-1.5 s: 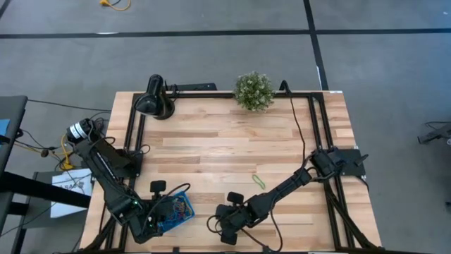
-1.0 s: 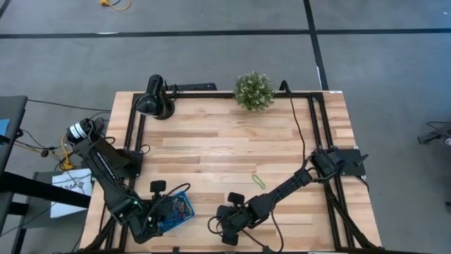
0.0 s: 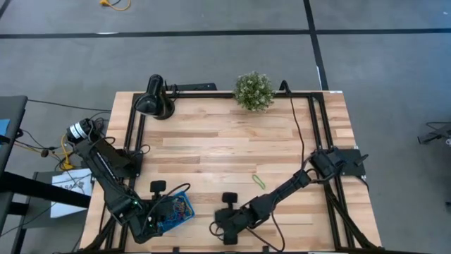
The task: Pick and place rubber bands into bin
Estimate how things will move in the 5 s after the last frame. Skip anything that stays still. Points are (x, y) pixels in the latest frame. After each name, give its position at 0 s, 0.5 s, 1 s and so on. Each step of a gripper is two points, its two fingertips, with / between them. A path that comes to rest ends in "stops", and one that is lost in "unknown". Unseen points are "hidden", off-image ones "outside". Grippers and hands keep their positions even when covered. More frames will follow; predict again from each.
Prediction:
green rubber band: hidden hidden hidden (183, 199) (183, 203) (183, 207) stops
robot's left gripper: (174, 205)/(173, 210) (175, 200)/(175, 204) (170, 186)/(170, 188) (170, 186)/(170, 188) (170, 185)/(171, 187) (170, 186)/(171, 188) (172, 184)/(173, 186) stops
robot's right gripper: (217, 218)/(217, 218) (186, 215)/(186, 215) (184, 210)/(184, 210) (183, 205)/(183, 205) (182, 212)/(181, 210) (186, 215)/(185, 210) (227, 198)/(227, 193) (257, 195)/(257, 189) (257, 195)/(257, 190) (264, 186)/(265, 183) (259, 192)/(260, 188)

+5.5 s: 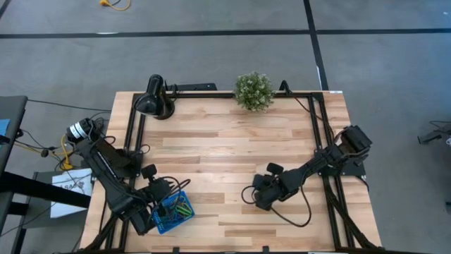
green rubber band: (259, 181) (256, 180) (244, 180) (211, 200) (177, 217) (177, 205) (177, 206) (181, 207) stops
robot's left gripper: (173, 182)/(174, 184) (173, 183)/(174, 185) (173, 183)/(174, 185) (172, 178)/(173, 180) (169, 169)/(169, 170) (167, 170)/(168, 172) (167, 171)/(167, 173) (162, 164)/(163, 165) (152, 141)/(152, 143) (173, 167)/(173, 168) (183, 156)/(183, 158)
robot's right gripper: (260, 188)/(261, 184) (258, 187)/(259, 185) (248, 182)/(248, 182) (215, 200)/(215, 200) (182, 213)/(182, 213) (177, 206)/(177, 206) (179, 213)/(179, 209) (198, 208)/(198, 203) (242, 186)/(242, 180) (246, 199)/(246, 193) (243, 198)/(243, 192)

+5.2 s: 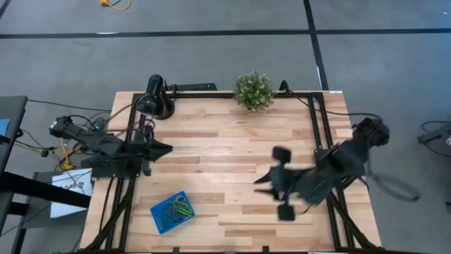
robot's left gripper: (174, 148)/(174, 150) (166, 146)/(166, 148) (163, 133)/(163, 135) (161, 135)/(161, 137) (155, 126)/(156, 128) (165, 148)/(165, 149) (167, 141)/(167, 143) (171, 140)/(171, 142) (173, 142)/(173, 144) (176, 146)/(176, 148) (176, 146)/(176, 148)
robot's right gripper: (252, 191)/(252, 185) (267, 187)/(267, 182) (277, 162)/(276, 158) (282, 160)/(280, 156) (287, 159)/(285, 155) (290, 156)/(288, 151) (291, 154)/(289, 149) (286, 152)/(285, 147) (286, 152)/(285, 148) (282, 153)/(281, 150) (282, 154)/(281, 150)

